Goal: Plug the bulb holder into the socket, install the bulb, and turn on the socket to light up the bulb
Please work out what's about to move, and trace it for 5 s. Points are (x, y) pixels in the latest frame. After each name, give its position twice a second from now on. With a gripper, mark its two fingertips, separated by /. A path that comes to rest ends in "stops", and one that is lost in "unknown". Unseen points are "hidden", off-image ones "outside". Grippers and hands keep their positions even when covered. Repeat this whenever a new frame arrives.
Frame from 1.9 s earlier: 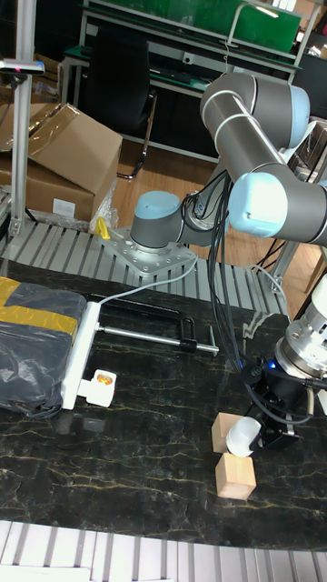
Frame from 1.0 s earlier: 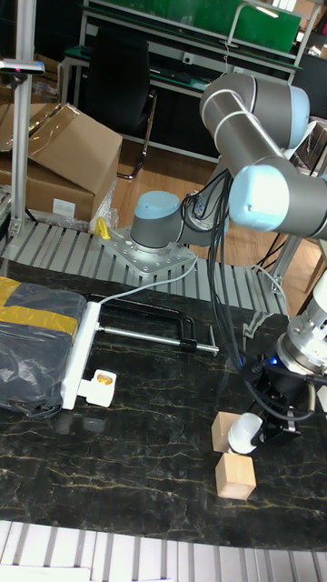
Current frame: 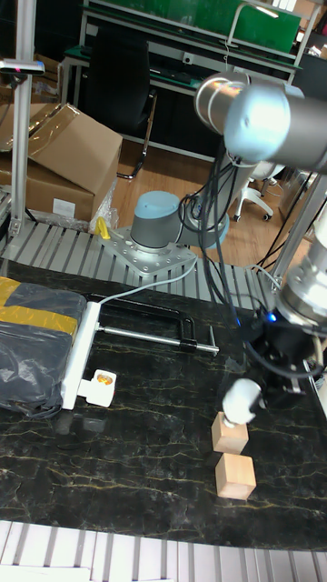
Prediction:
white light bulb: (241, 403) (235, 394) (229, 385) (214, 372) (198, 357) (181, 351) (156, 351) (139, 351) (131, 353) (123, 355) (121, 356)
black two-finger gripper: (253, 410)/(241, 387) (248, 400)/(235, 378) (242, 391)/(230, 369) (227, 377)/(216, 357) (211, 362)/(200, 343) (195, 355)/(182, 338) (170, 354)/(155, 338) (154, 354)/(137, 338) (146, 356)/(130, 339) (138, 358)/(122, 340) (135, 359)/(119, 341)

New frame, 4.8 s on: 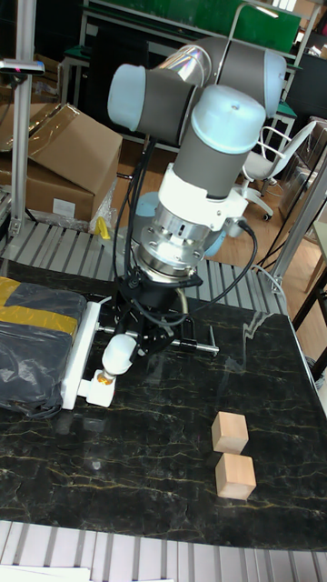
black two-finger gripper: (133, 360)/(117, 341) (138, 358)/(122, 340) (138, 357)/(123, 340) (136, 357)/(120, 340) (134, 357)/(118, 340) (135, 358)/(118, 342) (133, 356)/(116, 341) (131, 355)/(114, 339) stops

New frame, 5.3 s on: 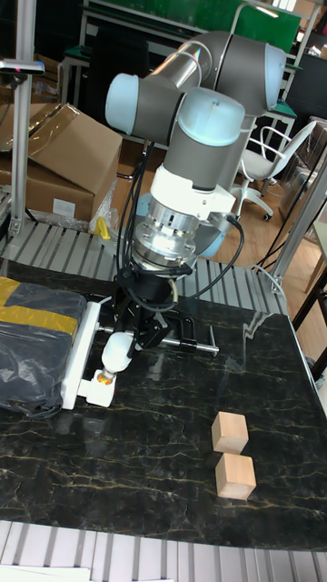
white light bulb: (117, 354) (116, 356) (115, 358) (114, 359) (114, 360) (113, 361) (113, 362) (112, 363) stops
black two-finger gripper: (130, 355)/(115, 340) (129, 358)/(114, 342) (128, 360)/(113, 343) (127, 361)/(113, 344) (127, 362)/(113, 345) (126, 363)/(112, 346) (125, 364)/(112, 347) (124, 365)/(111, 348) stops

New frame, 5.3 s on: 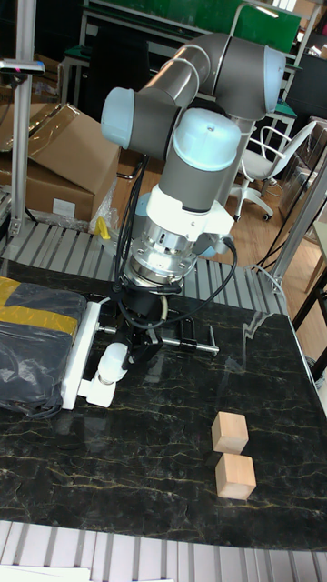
black two-finger gripper: (125, 368)/(112, 349) (124, 368)/(113, 349) (123, 369)/(114, 349) (122, 370)/(115, 349) (121, 371)/(116, 350) (121, 372)/(117, 351) (121, 373)/(117, 351) (121, 374)/(118, 352) (119, 374)/(119, 352) (118, 373)/(121, 352) (116, 372)/(124, 353)

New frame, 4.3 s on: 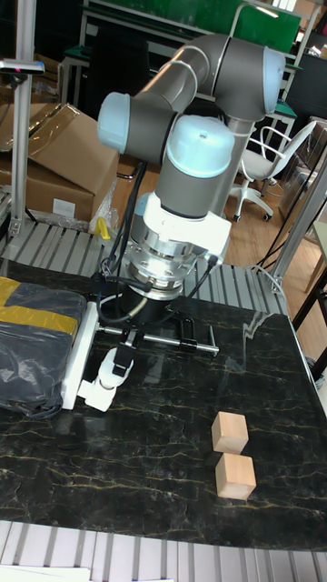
black two-finger gripper: (119, 374)/(120, 352) (116, 372)/(123, 353) (114, 371)/(125, 353) (114, 369)/(126, 353) (114, 368)/(127, 353) (114, 368)/(128, 352) (115, 367)/(128, 351) (115, 367)/(128, 350) (121, 368)/(124, 348) (126, 369)/(120, 346) (132, 368)/(118, 344)

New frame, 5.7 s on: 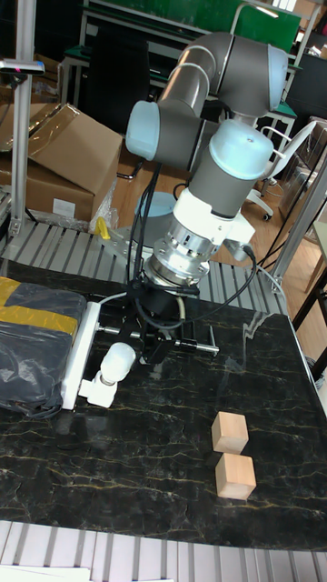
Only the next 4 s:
black two-finger gripper: (141, 364)/(117, 340) (136, 365)/(117, 342) (131, 366)/(116, 345) (125, 368)/(115, 348) (124, 368)/(116, 348) (122, 369)/(118, 348) (121, 369)/(119, 348) (120, 370)/(120, 348) (118, 368)/(122, 349)

